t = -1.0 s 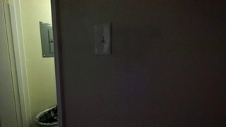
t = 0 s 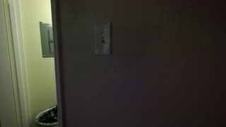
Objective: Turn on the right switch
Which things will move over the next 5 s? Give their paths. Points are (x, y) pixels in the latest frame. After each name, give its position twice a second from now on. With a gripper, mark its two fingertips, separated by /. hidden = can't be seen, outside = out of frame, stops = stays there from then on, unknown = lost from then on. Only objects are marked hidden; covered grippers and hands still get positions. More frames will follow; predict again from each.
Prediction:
gripper: outside (24, 54)/(19, 60) (62, 40)/(52, 45) (60, 36)/(51, 42) (74, 44)/(62, 47) (93, 51)/(81, 51) (100, 48)/(95, 48) (103, 50)/(101, 50) (104, 48)/(104, 48) (105, 48)/(104, 47) (105, 44)/(104, 44)

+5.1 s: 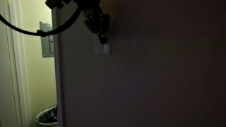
gripper: (105, 44)/(104, 44) (105, 43)/(105, 43) (104, 50)/(103, 50) (104, 55)/(103, 55) (104, 48)/(104, 48) (104, 47)/(103, 47) (104, 45)/(104, 45) (105, 40)/(104, 40) (101, 41)/(100, 41) (83, 51)/(82, 50) (62, 57)/(61, 56)

